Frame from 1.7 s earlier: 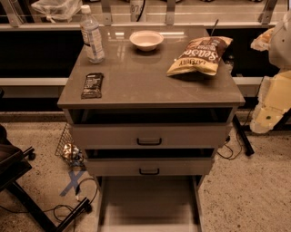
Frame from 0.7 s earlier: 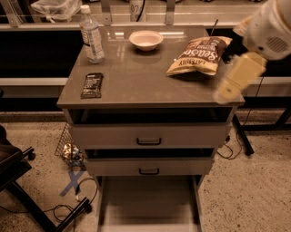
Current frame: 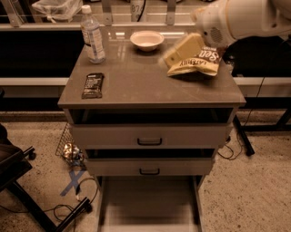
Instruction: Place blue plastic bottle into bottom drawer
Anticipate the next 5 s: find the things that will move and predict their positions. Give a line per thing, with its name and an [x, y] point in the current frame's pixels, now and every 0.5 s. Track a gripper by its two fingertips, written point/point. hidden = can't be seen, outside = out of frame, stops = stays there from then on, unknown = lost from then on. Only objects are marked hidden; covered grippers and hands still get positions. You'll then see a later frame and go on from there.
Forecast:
clear plastic bottle with white cap: [92, 36] [92, 36] [92, 36] [92, 36] [92, 36] [92, 36] [92, 36] [92, 36] [90, 36] [88, 36] [86, 35]
robot gripper with yellow fingers: [163, 64]/[193, 16] [146, 51]/[179, 7] [138, 46]/[172, 5] [133, 43]/[166, 6] [120, 33]/[148, 7] [101, 26]/[124, 7] [81, 23]/[100, 10] [77, 30]/[93, 17] [73, 33]/[89, 22] [71, 34]/[86, 25] [71, 33]/[85, 25]

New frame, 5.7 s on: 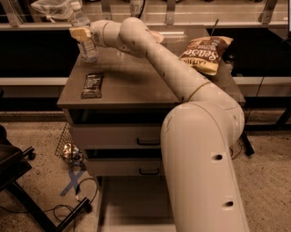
clear plastic bottle with white cap: [84, 34] [91, 19] [95, 11] [93, 26] [84, 77] [101, 113] [106, 125] [121, 145] [135, 166] [143, 180] [144, 188]
robot gripper with yellow fingers: [71, 32]/[85, 25] [76, 16]/[90, 10] [79, 7]/[94, 3] [75, 21]/[94, 16] [64, 76]/[89, 63] [83, 113]/[105, 99] [89, 126]/[111, 111] [107, 148]/[125, 132] [125, 170]/[138, 152] [132, 183]/[146, 165] [134, 191]/[146, 173]

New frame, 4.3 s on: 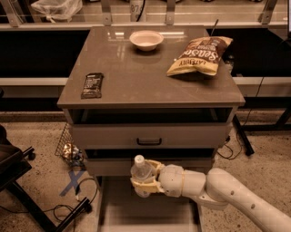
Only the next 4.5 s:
clear plastic bottle with white cap: [142, 177] [143, 185] [143, 189] [142, 190] [141, 192] [143, 194] [141, 200] [138, 205] [137, 206] [135, 207]
robot gripper with yellow fingers: [132, 181]/[145, 162] [134, 189]/[146, 170] [134, 193]/[146, 175] [134, 195]/[144, 178] [135, 197]/[143, 180] [136, 200]/[144, 184] [134, 206]/[141, 190] [131, 211]/[138, 196] [130, 212]/[137, 197] [129, 212]/[136, 197]

